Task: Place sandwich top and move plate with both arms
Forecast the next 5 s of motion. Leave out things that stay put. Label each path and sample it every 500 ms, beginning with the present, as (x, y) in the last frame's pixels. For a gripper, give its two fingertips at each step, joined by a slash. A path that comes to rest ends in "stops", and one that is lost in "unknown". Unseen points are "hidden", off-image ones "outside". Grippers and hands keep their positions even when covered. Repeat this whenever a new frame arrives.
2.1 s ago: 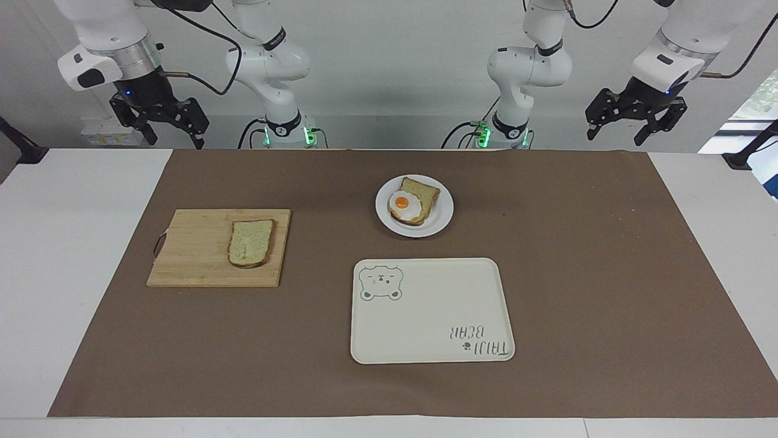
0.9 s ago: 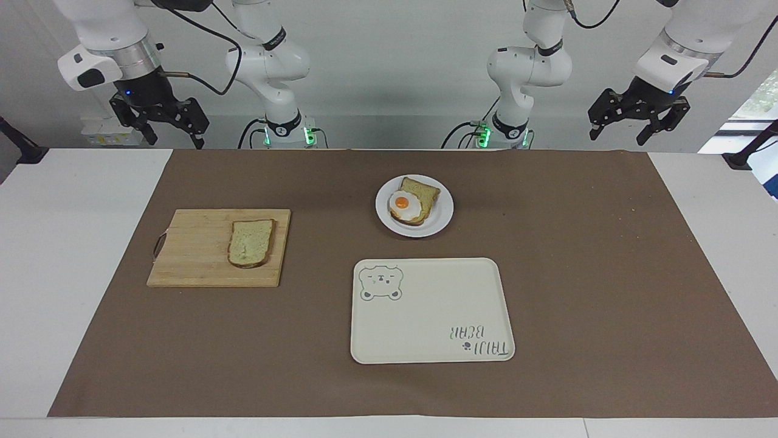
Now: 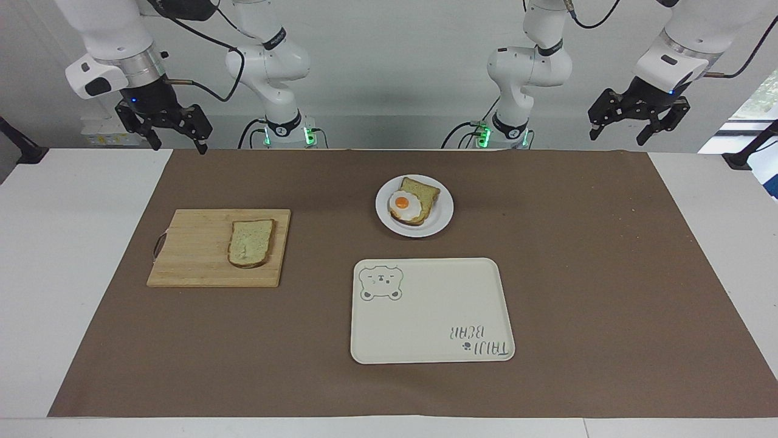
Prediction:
robot's right gripper: (159, 147)/(202, 151) (174, 166)/(215, 167) (195, 194)/(233, 194) (206, 222)/(243, 221) (204, 240)/(239, 237) (209, 245)/(242, 242) (221, 250)/(243, 248) (229, 250)/(239, 249) (231, 250)/(236, 249) (227, 249)/(232, 249) (218, 238)/(223, 237)

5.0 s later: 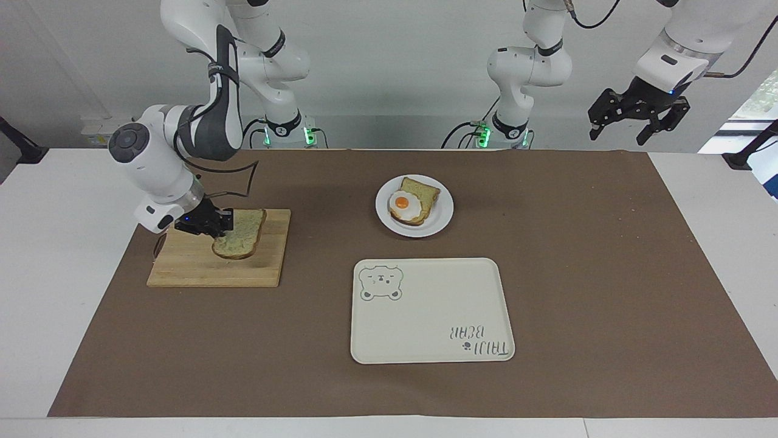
plain bread slice: (239, 232) (252, 223) (291, 224) (329, 221) (370, 204) (400, 189) (413, 188) (417, 192) (415, 197) stops
robot's left gripper: (596, 136)/(640, 140) (596, 136)/(640, 140) (596, 136)/(640, 140) (596, 136)/(640, 140) (596, 136)/(640, 140) (596, 136)/(640, 140) (596, 136)/(640, 140) (596, 136)/(640, 140) (596, 136)/(640, 140) (594, 135)/(638, 139) (581, 136)/(623, 142)
robot's right gripper: (217, 237)/(223, 236) (231, 227)/(237, 226) (272, 226)/(277, 225) (304, 227)/(309, 226) (351, 209)/(357, 208) (381, 193)/(386, 191) (393, 192)/(398, 191) (402, 199)/(406, 197) (397, 203)/(407, 200) (355, 213)/(387, 206) (301, 210)/(337, 206)

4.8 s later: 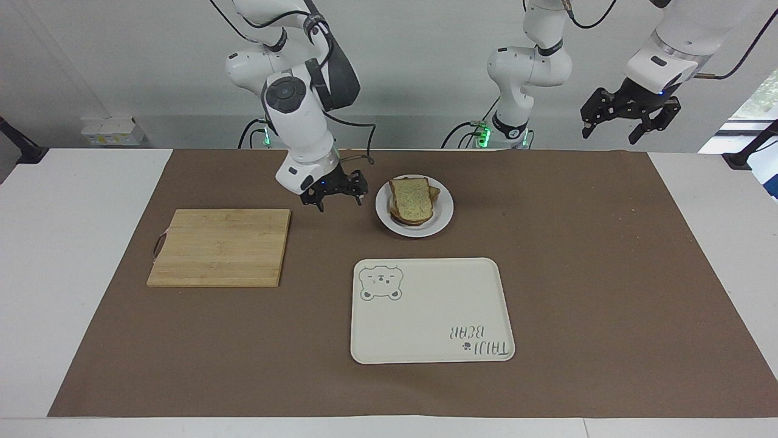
plain bread slice: (412, 200) (412, 200) (412, 200) (412, 200) (412, 200) (411, 196) (406, 191) (403, 212) (405, 270) (410, 291) (410, 295)
round white plate: (415, 206) (415, 206) (415, 206) (415, 206) (415, 206) (413, 204) (410, 203) (411, 228) (417, 287) (423, 309) (423, 310)
bread slice with fried egg: (415, 202) (415, 202) (415, 202) (415, 202) (415, 202) (413, 200) (409, 200) (408, 224) (412, 281) (418, 300) (418, 303)
robot's left gripper: (588, 134)/(631, 139) (555, 150)/(593, 160) (498, 180)/(527, 194) (476, 195)/(498, 211) (443, 200)/(464, 215) (438, 205)/(450, 213) (433, 203)/(434, 205) (436, 227)/(438, 228) (448, 288)/(450, 289) (452, 297)/(455, 298) (449, 290)/(471, 295)
robot's right gripper: (323, 209)/(358, 203) (271, 205)/(308, 203) (224, 180)/(262, 178) (171, 172)/(212, 172) (163, 161)/(206, 162) (157, 149)/(202, 150) stops

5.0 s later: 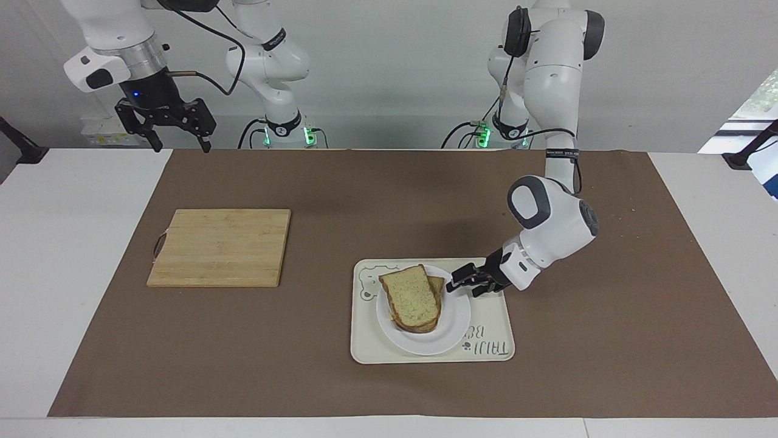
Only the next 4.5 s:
robot's left gripper: (450, 290)/(473, 295) (522, 263)/(556, 271) (585, 218)/(627, 223) (606, 188)/(652, 194) (634, 141)/(681, 149) (637, 141)/(683, 148) (634, 139)/(680, 147) (641, 140)/(689, 145) (645, 137)/(690, 139) (629, 130)/(672, 131)

